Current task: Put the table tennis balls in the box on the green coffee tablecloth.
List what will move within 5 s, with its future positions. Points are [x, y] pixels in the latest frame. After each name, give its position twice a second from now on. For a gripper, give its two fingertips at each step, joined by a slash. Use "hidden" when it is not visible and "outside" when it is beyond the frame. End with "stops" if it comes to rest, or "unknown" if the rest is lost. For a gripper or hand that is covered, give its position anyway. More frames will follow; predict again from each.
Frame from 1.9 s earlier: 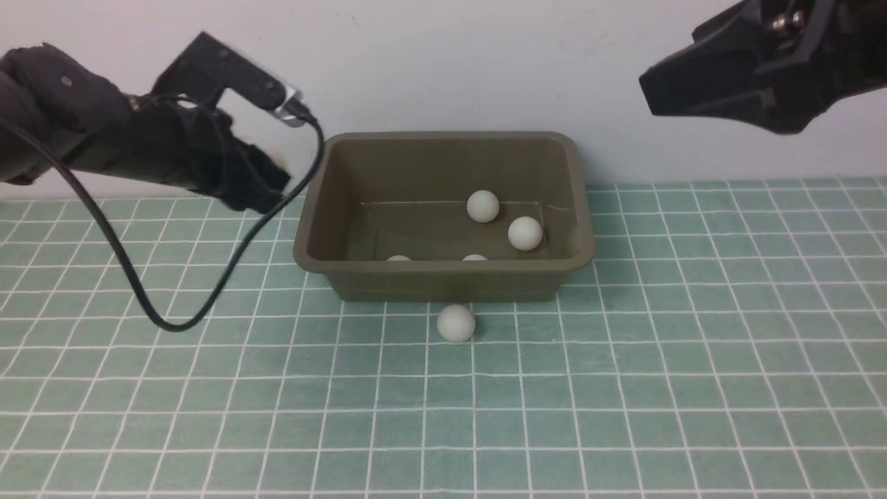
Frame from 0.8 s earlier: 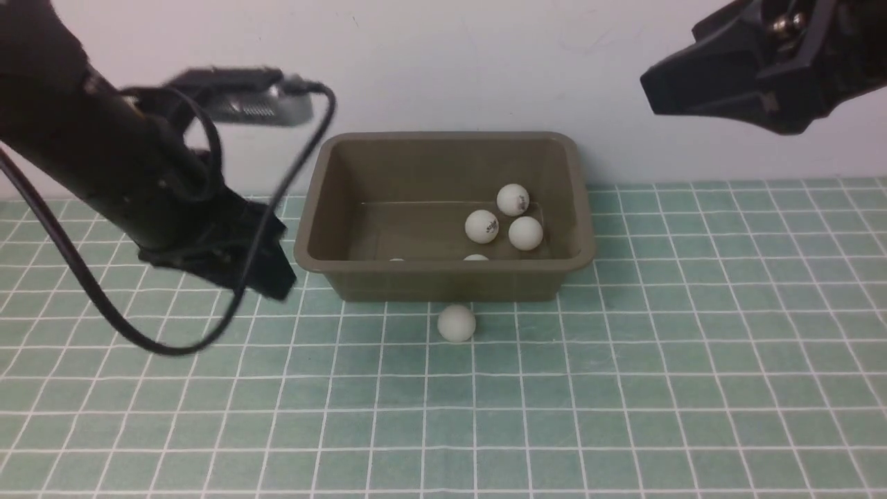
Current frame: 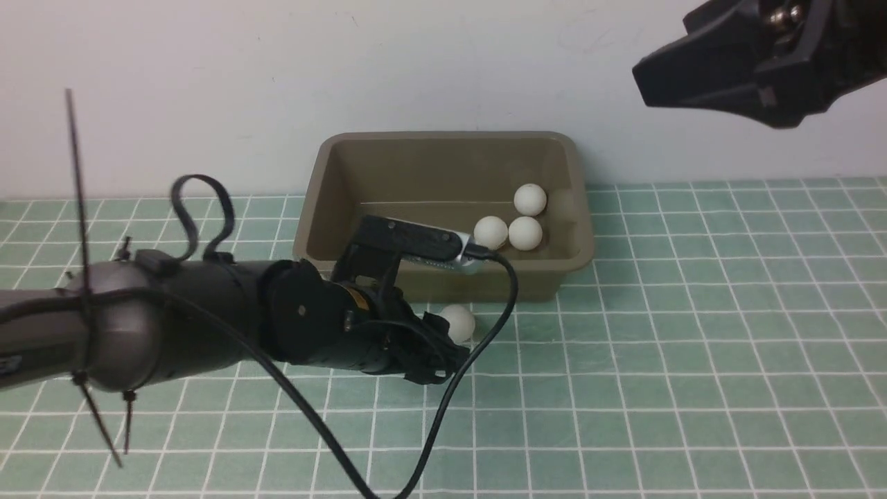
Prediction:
white table tennis ball: [456, 323] hidden hidden [459, 320] [481, 315] [524, 323] [536, 325] [543, 328] stops
robot's left gripper: [413, 343]/[451, 356] [424, 326]/[474, 341] [423, 318]/[472, 331] [441, 327]/[490, 342] [476, 353]/[478, 354] [523, 363]/[523, 363] [451, 240]/[481, 262] [142, 226]/[204, 255] [73, 227]/[142, 260] stops
robot's right gripper: [652, 83]/[690, 43] [649, 81]/[686, 42] [640, 77]/[676, 37] [639, 75]/[675, 33] [639, 75]/[675, 33] [649, 78]/[687, 39] [718, 113]/[767, 81] [665, 212]/[714, 200] [552, 304]/[595, 295] [517, 326]/[560, 319] [534, 332]/[562, 325]

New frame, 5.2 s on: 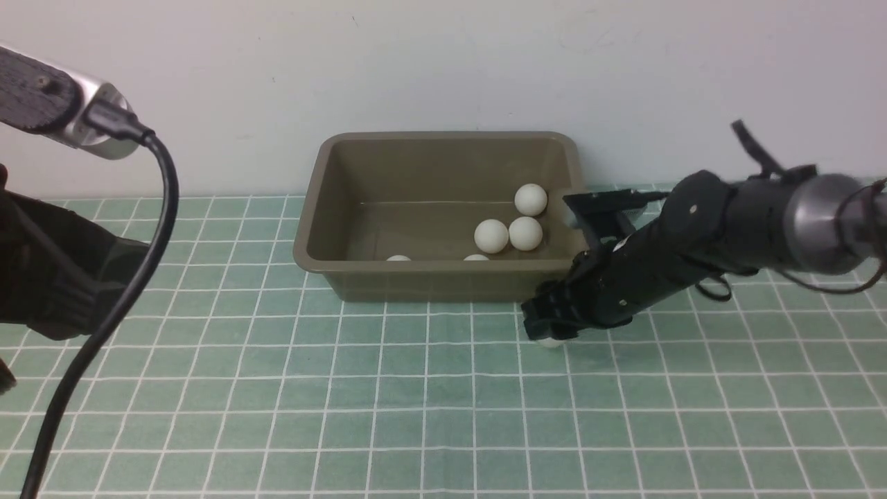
white table tennis ball: [549, 330] [589, 216] hidden hidden hidden hidden [481, 274] [469, 273] [460, 271] [462, 270] [473, 270]
robot's left gripper: [72, 228]/[140, 261] [73, 229]/[141, 261] [75, 229]/[143, 261] [77, 230]/[145, 262] [77, 230]/[145, 262] [78, 229]/[146, 261] [82, 232]/[150, 262] [83, 240]/[150, 270] [83, 240]/[150, 270] [86, 241]/[153, 271] [89, 245]/[156, 275]
robot's right gripper: [612, 291]/[642, 280] [481, 209]/[504, 199] [448, 211]/[474, 197] [650, 58]/[689, 37] outside outside outside outside outside outside outside

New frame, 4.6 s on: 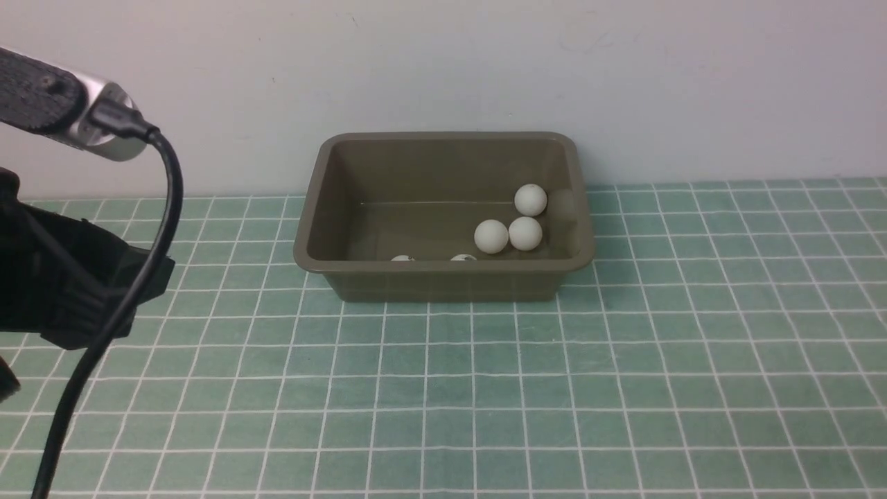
white table tennis ball: [463, 270] [477, 270] [490, 270] [488, 270] [482, 270] stops
robot's left gripper: [88, 242]/[155, 272] [89, 245]/[155, 275] [89, 246]/[156, 275] [89, 245]/[155, 275] [19, 291]/[94, 313] [13, 466]/[87, 481] outside outside stops

